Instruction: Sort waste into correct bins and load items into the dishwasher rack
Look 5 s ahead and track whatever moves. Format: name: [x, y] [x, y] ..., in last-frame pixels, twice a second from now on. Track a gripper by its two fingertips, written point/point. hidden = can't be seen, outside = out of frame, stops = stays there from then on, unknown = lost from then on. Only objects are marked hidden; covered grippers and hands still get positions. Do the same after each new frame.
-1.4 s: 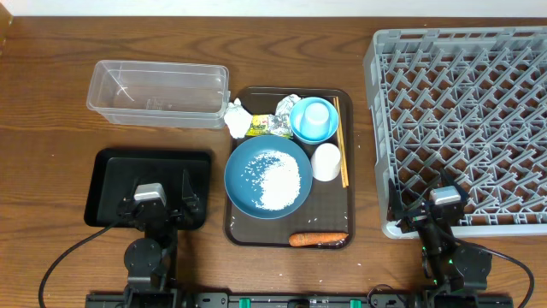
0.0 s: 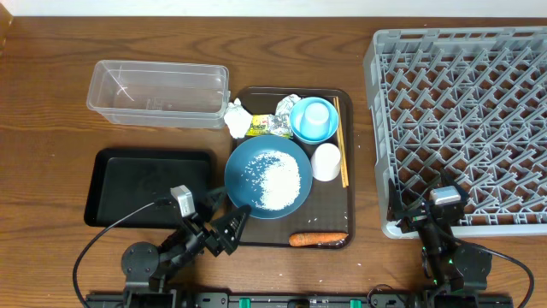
robot's left gripper: [226, 189]/[248, 206] [202, 211]/[236, 207] [218, 196]/[256, 192] [267, 193]/[310, 206] [271, 193]/[311, 206] [278, 194]/[317, 211] [279, 190]/[317, 209] [276, 196]/[311, 216] [286, 200]/[307, 212] [290, 204]/[301, 210] [293, 205]/[298, 208]

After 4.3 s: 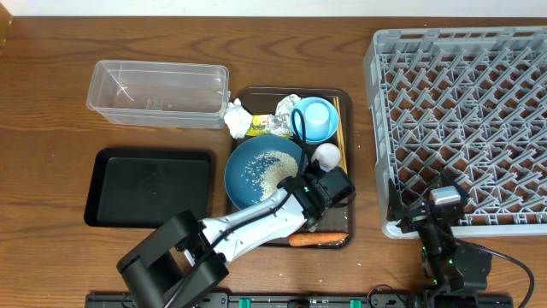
large blue plate: [268, 177] [268, 177] [264, 179] [260, 182] [254, 169] [227, 155] [205, 156] [193, 163] [194, 163] [197, 168] [189, 166]
white rice: [277, 181] [277, 181] [275, 181] [272, 183] [259, 168] [219, 162] [205, 175] [193, 187] [191, 187] [189, 190] [179, 198]
robot's left gripper: [288, 201]/[305, 210] [292, 205]/[299, 209] [297, 204]/[298, 205] [295, 205]/[296, 206] [296, 189]/[297, 190] [260, 160]/[261, 160] [239, 145]/[240, 145] [223, 146]/[223, 145] [217, 142]/[218, 141] [206, 143]/[206, 143] [184, 137]/[184, 137]

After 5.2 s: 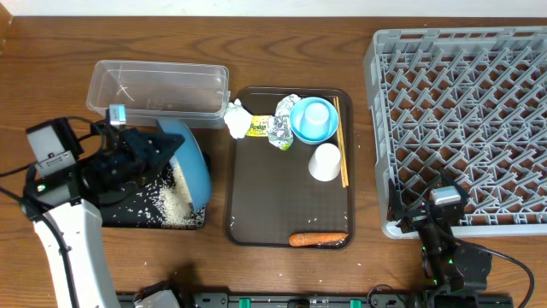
large blue plate: [185, 165] [173, 169] [173, 170] [178, 177] [191, 183] [217, 184] [248, 184] [267, 184] [268, 186] stops
robot's left gripper: [180, 139]/[180, 138] [163, 144]/[163, 143] [154, 145]/[153, 145] [155, 151]/[155, 150] [195, 175]/[195, 175] [239, 187]/[240, 187] [285, 194]/[286, 194] [307, 189]/[308, 189] [301, 189]/[312, 191] [299, 202]/[314, 205] [297, 232]/[335, 232]

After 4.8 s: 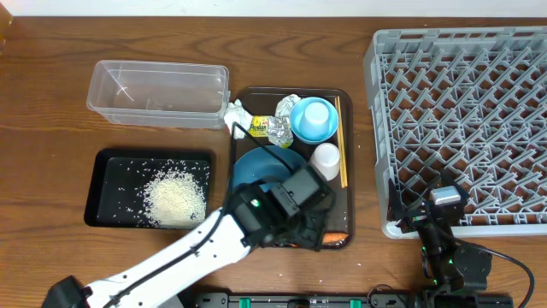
orange carrot: [317, 239] [317, 239] hidden [317, 239] [317, 239] [317, 239] [317, 239] [317, 239] [318, 240] [316, 240] [297, 232]
robot's left gripper: [295, 227]/[326, 236] [293, 241]/[325, 220] [319, 255]/[338, 231] [316, 251]/[331, 226] [319, 247]/[334, 222] [312, 245]/[326, 223] [313, 244]/[324, 225] [312, 244]/[321, 230] [315, 242]/[321, 232] [323, 239]/[329, 229] [325, 236]/[331, 227]

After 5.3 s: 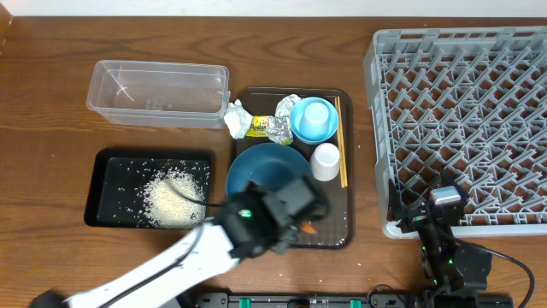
orange carrot: [285, 228] [186, 216] [175, 220] [175, 220] [175, 220] [175, 220] [175, 220] [175, 220] hidden hidden [175, 220]
robot's left gripper: [286, 223]/[291, 212] [180, 200]/[184, 186] [156, 198]/[166, 176] [217, 178]/[252, 164] [235, 194]/[273, 193] [249, 168]/[290, 168] [297, 162]/[335, 175] [305, 152]/[344, 166] [306, 147]/[343, 161] [305, 147]/[343, 160] [281, 123]/[324, 130]

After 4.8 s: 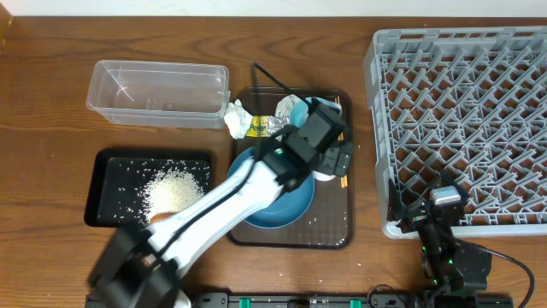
robot's left gripper: [304, 138]/[345, 149] [241, 127]/[281, 125] [251, 135]/[289, 136] [255, 137]/[293, 138] [259, 136]/[292, 137] [269, 141]/[301, 144] [264, 143]/[292, 146] [271, 141]/[283, 142] [276, 139]/[277, 139] [257, 131]/[290, 134] [258, 139]/[294, 143]

